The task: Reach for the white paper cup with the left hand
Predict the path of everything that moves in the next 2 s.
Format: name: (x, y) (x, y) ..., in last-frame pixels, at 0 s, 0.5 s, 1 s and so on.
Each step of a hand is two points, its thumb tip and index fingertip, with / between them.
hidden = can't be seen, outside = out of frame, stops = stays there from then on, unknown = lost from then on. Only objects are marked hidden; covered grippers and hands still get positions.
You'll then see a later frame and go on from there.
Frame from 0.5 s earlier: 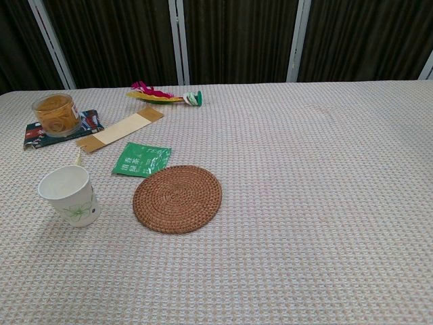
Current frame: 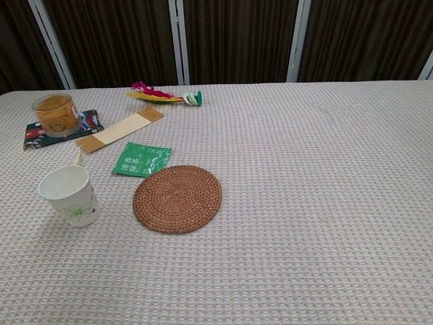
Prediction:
white paper cup: (70, 195) (70, 195) (70, 194) (67, 186) (129, 154)
left robot hand: outside (50, 219)/(106, 142) (72, 214)/(107, 170) (75, 200)/(99, 166) (137, 169)/(161, 131)

